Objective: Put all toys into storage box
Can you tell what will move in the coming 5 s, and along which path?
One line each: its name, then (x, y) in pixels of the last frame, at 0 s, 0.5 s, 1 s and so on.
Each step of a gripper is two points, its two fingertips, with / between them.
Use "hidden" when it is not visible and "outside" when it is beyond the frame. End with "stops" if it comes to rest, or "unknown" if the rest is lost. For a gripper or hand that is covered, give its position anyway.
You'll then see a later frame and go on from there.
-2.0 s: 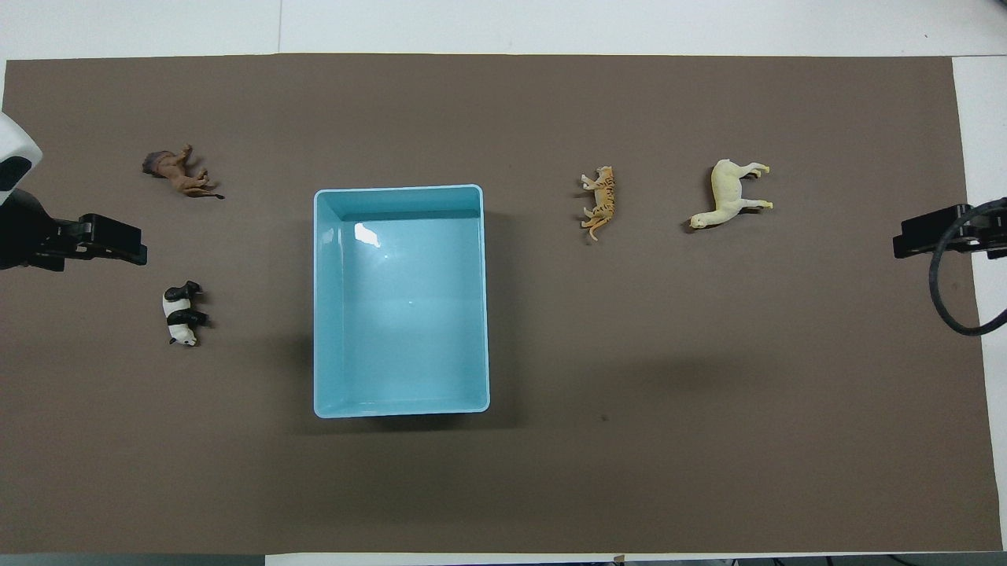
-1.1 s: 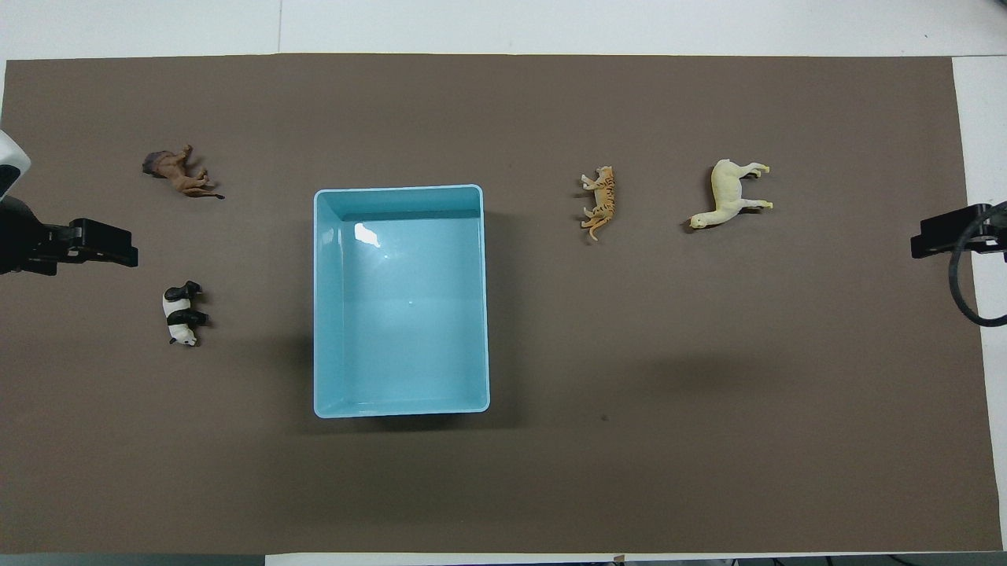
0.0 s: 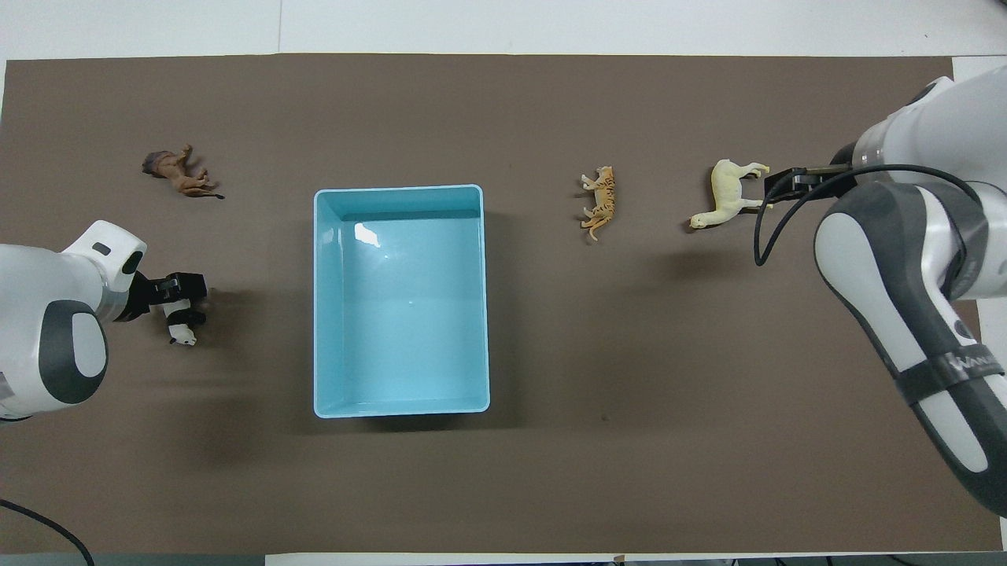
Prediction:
black and white toy panda: (182, 313) (182, 312) (168, 303) (266, 254) (387, 270) (396, 270) (396, 270) (396, 270) (393, 264) stops
cream toy llama: (730, 193) (730, 193) (730, 193) (730, 193) (729, 193) (727, 190) hidden (464, 253) hidden hidden (422, 330)
robot's left gripper: (201, 287)/(149, 302) (199, 285)/(162, 297) (186, 274)/(157, 283) (288, 213)/(259, 232) (387, 235)/(359, 259) (250, 178)/(212, 232) (115, 162)/(97, 219) (152, 157)/(145, 211) (136, 136)/(147, 191) (148, 141)/(159, 195) (153, 141)/(164, 195)
robot's right gripper: (837, 194)/(771, 195) (797, 175)/(736, 181) (762, 166)/(707, 175) (754, 168)/(701, 177) (749, 174)/(701, 180) (731, 184)/(707, 185) (671, 178)/(644, 178) (454, 268)/(423, 268) (428, 307)/(385, 303) (493, 258)/(429, 238) (619, 174)/(557, 164)

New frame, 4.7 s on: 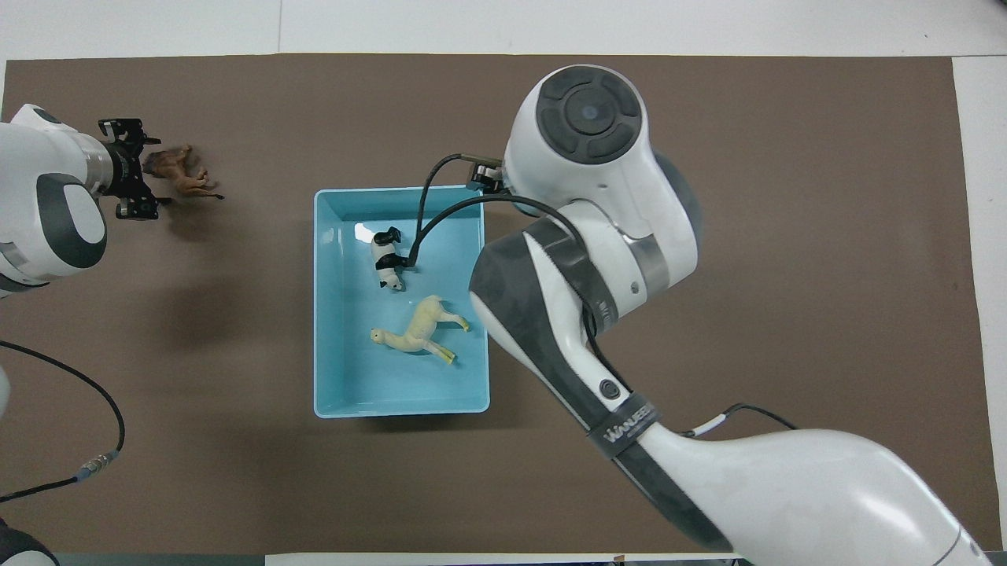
brown toy lion: (179, 171) (181, 175) (176, 172) (239, 182) (365, 223) (445, 266) stops
orange toy tiger: hidden hidden (599, 201) (599, 201) (599, 201) (596, 201) hidden hidden (398, 307) stops
robot's left gripper: (153, 142)/(164, 195) (159, 151)/(166, 186) (160, 160)/(163, 184) (204, 138)/(198, 167) (384, 211)/(372, 237) (322, 200)/(284, 255) (149, 234)/(75, 258) (144, 266)/(66, 279) (143, 279)/(66, 287) stops
robot's right gripper: (560, 207)/(495, 190) (626, 178)/(568, 170) (628, 181)/(575, 175) (621, 185)/(569, 178) (602, 188)/(570, 184) (600, 194)/(568, 191) (507, 212)/(467, 207) (413, 286)/(369, 282) (445, 260)/(378, 242) (684, 115)/(606, 113) (887, 153)/(801, 155)

